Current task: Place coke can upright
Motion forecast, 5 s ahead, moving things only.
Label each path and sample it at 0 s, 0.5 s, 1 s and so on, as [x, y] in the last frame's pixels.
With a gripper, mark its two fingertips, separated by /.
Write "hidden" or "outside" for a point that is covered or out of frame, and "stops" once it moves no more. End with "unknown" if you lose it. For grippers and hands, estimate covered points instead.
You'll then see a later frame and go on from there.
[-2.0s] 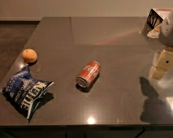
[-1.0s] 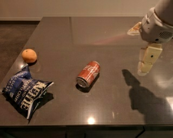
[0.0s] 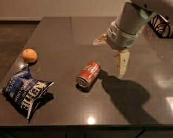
red coke can: [88, 74] [88, 74] [88, 74] [89, 73] [90, 71] [91, 68] [97, 59] [100, 51] [102, 47] [103, 44] [104, 41]
robot gripper: [93, 43]/[120, 77] [85, 50]/[115, 80] [77, 56]/[110, 82] [74, 61]/[106, 82] [78, 61]/[103, 78] [83, 61]/[101, 74] [89, 55]/[106, 64] [91, 48]/[110, 54] [93, 45]/[111, 49] [94, 42]/[112, 45] [95, 40]/[112, 41]

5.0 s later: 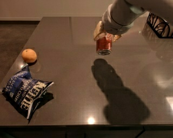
red coke can: [104, 41] [103, 41] [102, 42] [102, 42] [102, 41] [100, 44] [99, 46] [96, 48] [95, 51] [94, 54] [92, 55]
robot gripper: [95, 40]/[112, 41] [94, 41]/[109, 40] [94, 42]/[106, 39] [94, 42]/[104, 39] [94, 42]/[103, 39] [93, 44]/[101, 40] [92, 46]/[99, 42] [89, 50]/[98, 44] [88, 53]/[97, 46] [88, 56]/[97, 49] [85, 56]/[96, 49]

